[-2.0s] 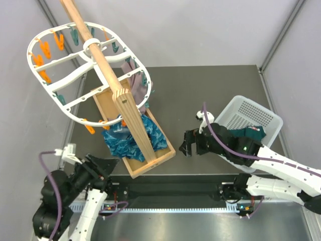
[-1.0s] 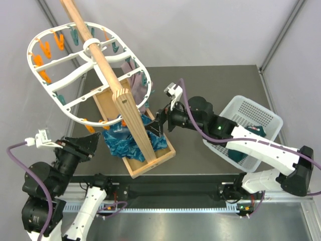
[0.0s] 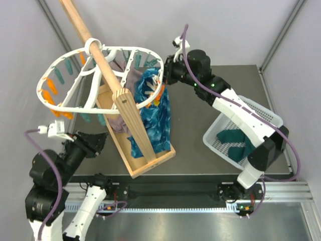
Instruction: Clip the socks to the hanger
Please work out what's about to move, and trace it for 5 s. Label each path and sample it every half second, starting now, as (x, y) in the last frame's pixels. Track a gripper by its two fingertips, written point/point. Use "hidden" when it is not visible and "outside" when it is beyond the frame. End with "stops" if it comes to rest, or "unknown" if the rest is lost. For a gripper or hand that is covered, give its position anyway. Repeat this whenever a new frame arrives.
white round clip hanger: (100, 79) (96, 79) (91, 79) (88, 78) (88, 76) (85, 73) (79, 68) (76, 64) (81, 64) (77, 64) (78, 64)
blue patterned shorts: (151, 114) (152, 115) (152, 117) (152, 122) (153, 125) (153, 124) (152, 122) stops
mauve garment: (123, 97) (123, 97) (123, 97) (124, 97) (124, 95) (123, 94) (119, 92) stops
robot's left gripper: (101, 133)/(106, 132) (104, 130)/(112, 133) (89, 119)/(95, 117) (96, 110)/(98, 106) (99, 109)/(101, 106) (100, 108)/(102, 106) (94, 104)/(95, 102) (91, 92)/(92, 90) (84, 104)/(89, 95) (95, 116)/(102, 113) (98, 123)/(105, 121)
robot's right gripper: (155, 74)/(155, 74) (150, 74)/(150, 74) (151, 75)/(154, 74) (163, 87)/(174, 85) (156, 95)/(164, 94) (144, 93)/(149, 93) (137, 86)/(139, 87) (132, 73)/(134, 74) (133, 73)/(139, 73) (158, 96)/(166, 92) (139, 116)/(150, 109)

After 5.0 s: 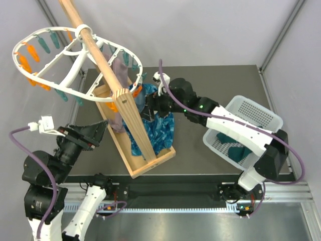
white round clip hanger: (78, 64) (77, 63) (78, 64) (78, 64) (78, 64) (78, 64) (85, 65) (83, 66) (79, 65) (82, 63) (83, 61)
blue patterned shorts: (150, 121) (148, 122) (150, 122) (150, 122) (150, 122) (150, 122) (154, 113) (156, 109) stops
mauve garment: (118, 93) (118, 93) (118, 93) (118, 93) (118, 93) (118, 93) (117, 94) (112, 95) stops
robot's left gripper: (98, 122)/(106, 120) (94, 130)/(102, 128) (94, 142)/(101, 141) (87, 155)/(94, 153) (90, 152)/(96, 147) (91, 145)/(99, 139) (94, 138)/(100, 134) (106, 136)/(110, 133) (107, 125)/(111, 122) (116, 112)/(119, 110) (124, 107)/(127, 103)
robot's right gripper: (139, 115)/(150, 109) (133, 118)/(141, 114) (138, 104)/(141, 104) (143, 111)/(156, 108) (151, 129)/(163, 121) (141, 138)/(148, 132) (156, 94)/(156, 94) (158, 73)/(162, 73) (169, 87)/(178, 85) (167, 100)/(169, 99) (147, 103)/(149, 100)

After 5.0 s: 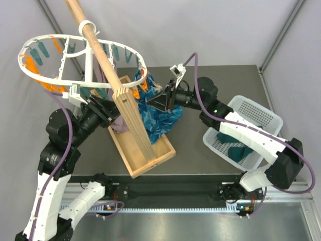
white round clip hanger: (83, 61) (79, 62) (79, 62) (79, 62) (79, 62) (79, 62) (80, 62) (88, 60) (92, 58) (93, 60) (96, 61)
mauve garment: (111, 95) (110, 94) (110, 94) (110, 94) (110, 94) (110, 94) (110, 94) (113, 94) (118, 94) stops
robot's left gripper: (125, 106)/(127, 103) (124, 104)/(126, 101) (112, 110)/(116, 108) (118, 108)/(121, 106) (120, 107)/(122, 105) (113, 108)/(115, 106) (115, 107)/(117, 105) (126, 101)/(129, 97) (136, 101)/(140, 99) (126, 113)/(128, 115) (108, 95)/(112, 98)
robot's right gripper: (146, 102)/(148, 100) (138, 100)/(141, 95) (133, 105)/(138, 98) (133, 100)/(141, 91) (128, 96)/(136, 87) (127, 95)/(133, 88) (128, 97)/(129, 96) (134, 95)/(135, 94) (139, 97)/(140, 96) (141, 96)/(142, 95) (142, 95)/(143, 94)

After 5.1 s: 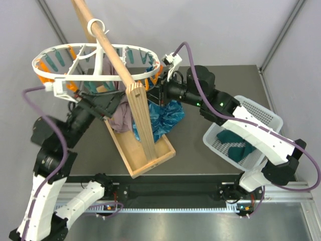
white round clip hanger: (96, 61) (96, 60) (100, 57) (93, 57) (91, 56) (91, 55) (91, 55) (91, 55) (88, 55) stops
robot's left gripper: (117, 90)/(123, 91) (127, 91)/(132, 88) (134, 89)/(139, 87) (119, 101)/(122, 101) (119, 95)/(124, 91) (123, 94)/(130, 90) (130, 93)/(137, 88) (135, 89)/(135, 89) (133, 90)/(134, 90) (131, 93)/(131, 92) (129, 94)/(130, 94)
robot's right gripper: (143, 94)/(144, 93) (144, 97)/(145, 96) (142, 98)/(143, 97) (138, 103)/(139, 102) (132, 102)/(133, 101) (132, 102)/(133, 101) (132, 102)/(133, 101) (133, 103)/(137, 99) (173, 110)/(187, 104) (231, 118)/(246, 124) (227, 129)/(237, 136)

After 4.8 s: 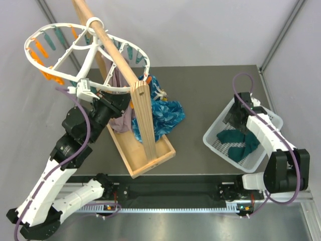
dark green sock: (246, 145) (246, 145) (247, 144) (243, 146) (243, 144) (243, 144) (243, 143) (242, 143) (240, 140) (237, 140) (237, 141)
dark green sock: (239, 135) (238, 135) (240, 131) (238, 136) (231, 135) (229, 134) (229, 133) (228, 133) (227, 134) stops
robot's right gripper: (228, 124)/(240, 131) (229, 130)/(236, 136) (235, 132)/(235, 132) (238, 125)/(238, 125) (233, 128)/(240, 130) (236, 129)/(242, 131) (238, 130)/(242, 131) (239, 129)/(239, 129) (240, 119)/(240, 119) (232, 122)/(238, 124) (230, 128)/(239, 131)

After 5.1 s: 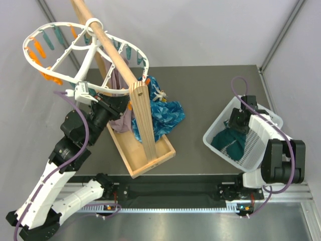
dark green sock: (237, 141) (236, 141) (237, 140) (238, 140) (239, 140) (239, 140) (238, 139) (238, 136) (214, 117) (175, 139) (164, 135)
robot's right gripper: (229, 129)/(238, 132) (231, 132)/(233, 132) (234, 129)/(238, 130) (237, 130)/(237, 130) (239, 126)/(239, 126) (233, 124)/(241, 127) (233, 125)/(234, 125) (242, 119)/(242, 119) (223, 100)/(223, 100) (169, 122)/(169, 122) (148, 115)/(148, 115)

